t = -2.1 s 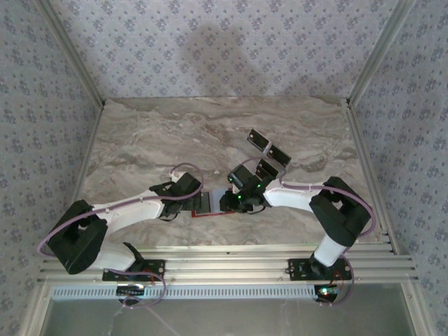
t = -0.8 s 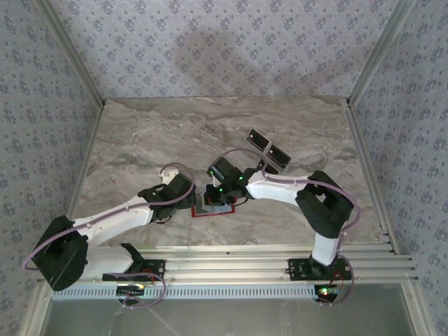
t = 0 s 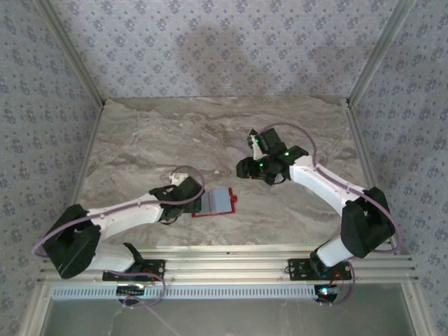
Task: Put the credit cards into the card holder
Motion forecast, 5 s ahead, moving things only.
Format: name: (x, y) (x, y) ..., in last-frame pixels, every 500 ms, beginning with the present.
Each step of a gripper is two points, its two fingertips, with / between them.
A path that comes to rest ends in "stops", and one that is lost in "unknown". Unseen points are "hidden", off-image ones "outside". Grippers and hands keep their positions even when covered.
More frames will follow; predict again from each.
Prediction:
black credit card: (267, 170) (267, 170) (267, 170) (267, 170) (266, 173) (263, 174) (248, 169) (228, 189) (220, 193) (216, 195) (216, 196)
robot's right gripper: (238, 174)/(249, 174) (257, 173)/(268, 171) (259, 172)/(269, 169) (262, 173)/(269, 171) (263, 174)/(267, 172) (264, 174)/(264, 173) (251, 161)/(251, 161) (230, 189)/(230, 189) (224, 191)/(225, 191) (221, 193)/(221, 193) (220, 194)/(221, 194)

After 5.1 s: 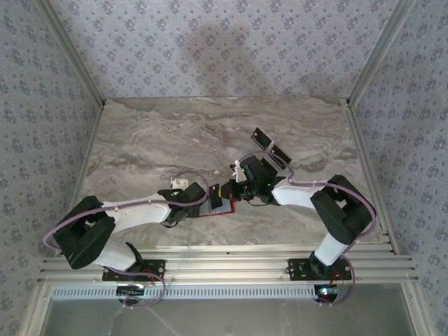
black credit card: (216, 196) (215, 197) (215, 199) (215, 200) (214, 201) (210, 202) (206, 202) stops
robot's left gripper: (165, 205)/(190, 205) (165, 205)/(190, 205) (165, 205)/(190, 205) (165, 205)/(190, 205) (165, 205)/(190, 205) (165, 205)/(190, 205) (161, 205)/(186, 204) (152, 207)/(177, 203) (154, 209)/(179, 205) stops
robot's right gripper: (220, 194)/(220, 194) (219, 195)/(220, 195) (219, 197)/(220, 197) (220, 198)/(220, 198) (220, 199)/(220, 199) (215, 201)/(215, 201) (210, 199)/(218, 201) (210, 198)/(211, 198) (216, 204)/(216, 204) (211, 202)/(212, 201) (206, 202)/(206, 202)

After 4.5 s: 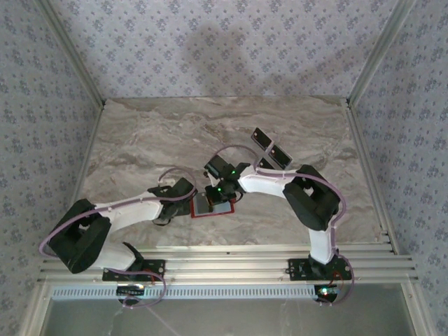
robot's right gripper: (211, 202)/(211, 202) (206, 202)/(206, 202) (211, 197)/(212, 197) (212, 202)/(213, 201) (209, 202)/(209, 202) (207, 203)/(207, 203) (207, 204)/(208, 204) (212, 204)/(212, 203) (207, 206)/(207, 206) (205, 207)/(206, 206) (212, 196)/(221, 193)

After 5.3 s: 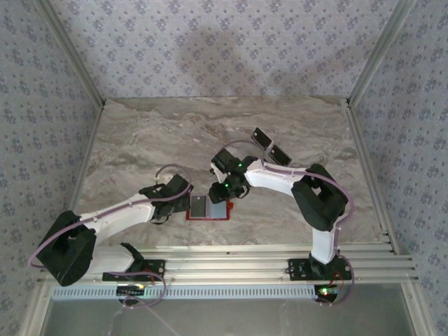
robot's left gripper: (156, 204)/(181, 200) (156, 203)/(182, 200) (161, 205)/(187, 203) (171, 212)/(196, 212) (178, 211)/(203, 213) (179, 211)/(204, 214) (178, 211)/(202, 213) (177, 211)/(202, 213) (163, 207)/(188, 204) (157, 211)/(183, 207) (156, 208)/(181, 201)
robot's right gripper: (214, 200)/(224, 197) (209, 205)/(219, 202) (203, 205)/(213, 203) (202, 205)/(212, 203) (201, 205)/(211, 203) (201, 205)/(211, 202) (203, 198)/(216, 196) (201, 202)/(214, 201) (184, 201)/(196, 199) (186, 198)/(199, 197) (245, 169)/(257, 168)

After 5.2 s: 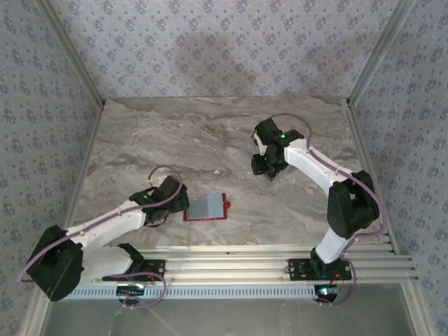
black credit card: (267, 169) (267, 169) (267, 169) (267, 169) (266, 166) (264, 159) (240, 178) (217, 196) (210, 200) (208, 204) (207, 204)
robot's left gripper: (156, 205)/(181, 199) (160, 202)/(184, 196) (160, 202)/(185, 197) (160, 202)/(185, 198) (160, 203)/(185, 198) (161, 200)/(186, 196) (164, 204)/(189, 203) (161, 208)/(186, 207) stops
robot's right gripper: (258, 171)/(269, 168) (264, 171)/(274, 167) (262, 163)/(272, 160) (264, 165)/(272, 162) (265, 167)/(268, 166) (264, 158)/(265, 158) (240, 172)/(240, 172) (219, 196)/(219, 196) (212, 200)/(212, 200) stops

